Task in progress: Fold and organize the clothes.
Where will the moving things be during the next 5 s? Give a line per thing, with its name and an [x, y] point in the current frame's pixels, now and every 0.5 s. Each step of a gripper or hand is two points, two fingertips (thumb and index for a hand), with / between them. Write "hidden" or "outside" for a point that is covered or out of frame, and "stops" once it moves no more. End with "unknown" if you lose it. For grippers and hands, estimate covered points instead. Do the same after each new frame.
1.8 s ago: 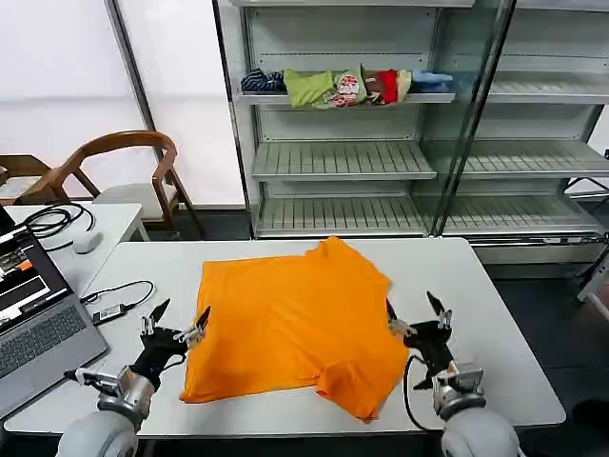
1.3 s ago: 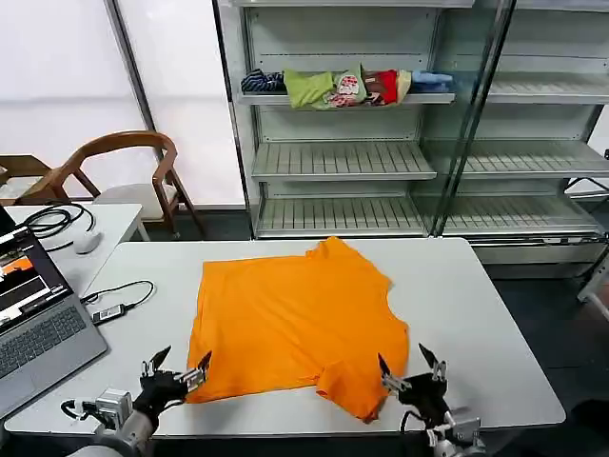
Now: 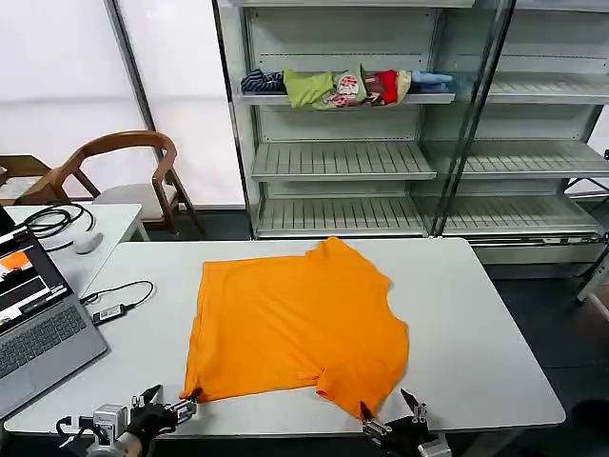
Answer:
orange T-shirt: [299, 326] [299, 326] [299, 325] [299, 323] [298, 316] [296, 307] [295, 300] stops
robot's left gripper: [168, 386]/[196, 388] [186, 393]/[186, 393] [190, 392]/[191, 392] [195, 382]/[196, 382] [195, 349]/[196, 349] [196, 319]/[197, 319] [199, 309]/[200, 309] [201, 307]/[202, 307] [203, 303]/[204, 303] [188, 300]/[214, 301] [177, 294]/[204, 295]
robot's right gripper: [360, 401]/[393, 390] [374, 400]/[374, 400] [374, 397]/[374, 397] [378, 374]/[378, 374] [377, 342]/[377, 342] [375, 315]/[375, 315] [375, 303]/[375, 303] [372, 303]/[372, 303] [370, 301]/[370, 301] [357, 304]/[386, 296] [370, 305]/[400, 298]

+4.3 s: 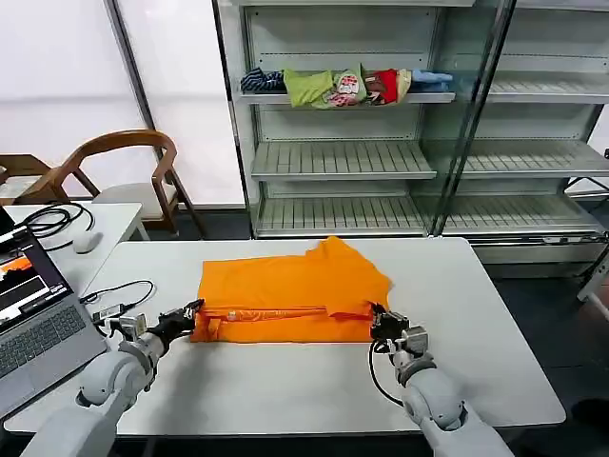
robot's left gripper: [189, 300]/[216, 302] [181, 295]/[208, 297] [176, 295]/[204, 298] [193, 316]/[221, 320] [194, 323]/[223, 327] [203, 332]/[204, 332] [204, 334]/[204, 334] [208, 334]/[209, 334] stops
robot's right gripper: [356, 305]/[385, 297] [363, 304]/[392, 297] [378, 310]/[408, 304] [383, 326]/[414, 320] [379, 327]/[409, 321] [392, 326]/[392, 326] [393, 328]/[393, 328] [391, 331]/[391, 331] [378, 332]/[409, 325] [388, 333]/[388, 333] [389, 337]/[389, 337]

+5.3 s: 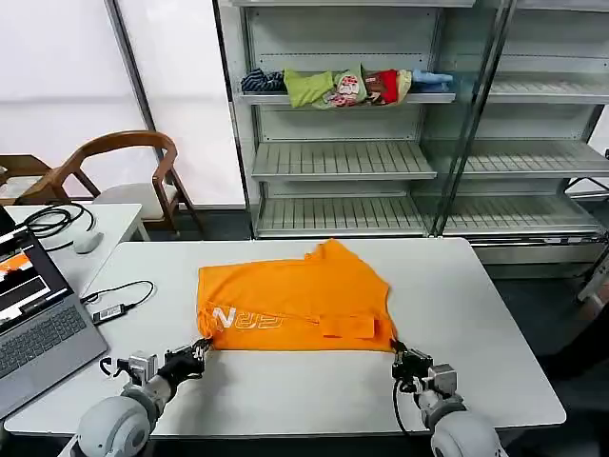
orange T-shirt: [296, 303] [301, 324] [305, 342] [306, 350] stops
robot's left gripper: [211, 338]/[212, 339] [212, 361]/[213, 362] [205, 390]/[205, 391] [188, 402]/[220, 413] [178, 372]/[211, 383] [180, 329]/[211, 337] [182, 307]/[210, 312] [184, 301]/[211, 305] [185, 303]/[211, 307] [183, 305]/[209, 308] [200, 309]/[201, 309]
robot's right gripper: [393, 342]/[393, 342] [409, 359]/[409, 359] [420, 376]/[420, 376] [402, 389]/[437, 379] [407, 366]/[443, 356] [395, 320]/[428, 315] [360, 281]/[390, 276] [336, 262]/[363, 257] [329, 269]/[354, 263] [328, 271]/[353, 266] [342, 271]/[342, 271]

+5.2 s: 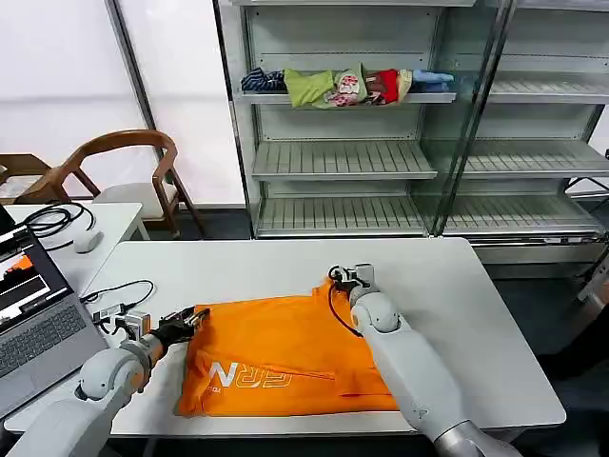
orange T-shirt: [305, 354] [305, 354] [305, 355] [305, 359] [305, 363] [304, 366] stops
human hand on the left: outside outside outside outside outside outside outside outside [469, 339]/[459, 362] [471, 331]/[470, 344] [487, 306]/[488, 316]
robot's left gripper: [201, 310]/[202, 310] [204, 308]/[204, 308] [201, 306]/[202, 306] [203, 315]/[204, 315] [202, 323]/[203, 324] [202, 331]/[202, 331] [203, 340]/[204, 340] [204, 347]/[205, 347] [194, 348]/[223, 357] [186, 334]/[217, 343] [187, 324]/[218, 332]
robot's right gripper: [342, 271]/[342, 271] [343, 269]/[343, 269] [353, 267]/[353, 267] [366, 279]/[366, 279] [376, 299]/[376, 299] [383, 309]/[383, 309] [387, 318]/[387, 318] [387, 322]/[387, 322] [373, 337]/[404, 329] [380, 339]/[413, 331] [391, 331]/[425, 322]

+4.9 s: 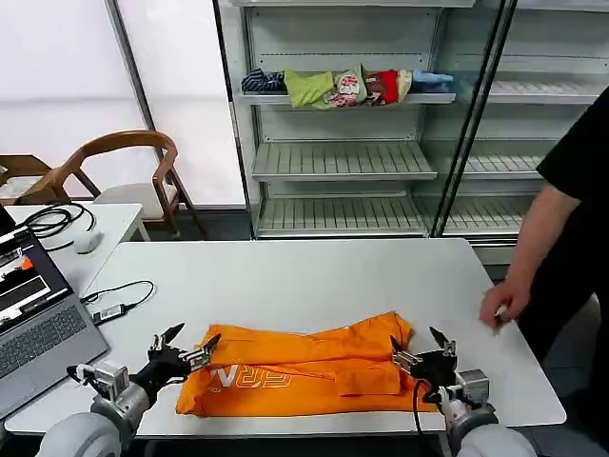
human hand on the left: [494, 318]/[495, 328] [468, 268]/[468, 278] outside outside outside outside outside outside outside outside outside
human hand on the right: outside [545, 334]/[549, 341] [547, 310]/[552, 318] [558, 293]/[565, 304] outside outside outside outside outside outside outside
robot's left gripper: [187, 325]/[218, 333] [182, 315]/[215, 324] [183, 307]/[216, 317] [172, 278]/[206, 295] [172, 270]/[206, 289] [173, 314]/[208, 322] [183, 350]/[215, 350] [185, 359]/[218, 357] [207, 363]/[207, 363] [206, 368]/[206, 368] [177, 344]/[177, 344]
robot's right gripper: [391, 332]/[425, 324] [394, 327]/[428, 318] [401, 324]/[436, 315] [408, 321]/[443, 311] [412, 319]/[448, 309] [414, 317]/[450, 307] [415, 319]/[452, 310] [416, 319]/[452, 310] [418, 321]/[455, 312] [417, 322]/[454, 312] [413, 320]/[450, 310]

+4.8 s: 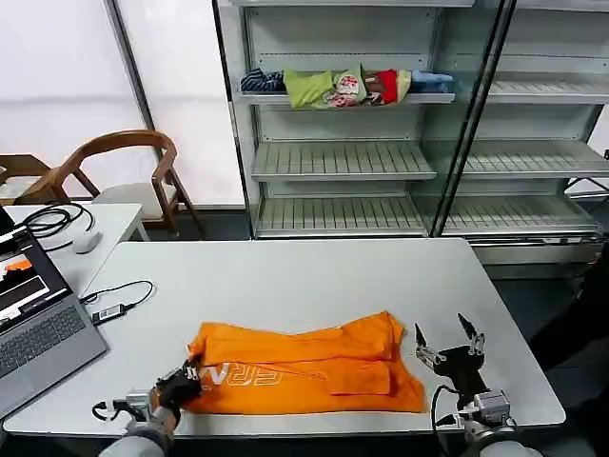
orange T-shirt: [301, 368] [285, 364] [270, 360] [265, 358] [273, 358] stops
robot's left gripper: [201, 357]/[201, 357] [128, 327]/[128, 327] [157, 312]/[158, 312] [251, 329]/[252, 329] [286, 322]/[286, 322] [289, 322]/[322, 331] [303, 316]/[337, 326] [259, 294]/[293, 302] [214, 326]/[247, 330] [208, 341]/[240, 342] [224, 349]/[226, 349]
robot's right gripper: [415, 321]/[452, 312] [414, 317]/[450, 308] [422, 320]/[459, 311] [441, 325]/[479, 316] [452, 328]/[491, 319] [454, 327]/[494, 319] [453, 327]/[493, 318] [443, 319]/[481, 311] [438, 312]/[476, 304] stops

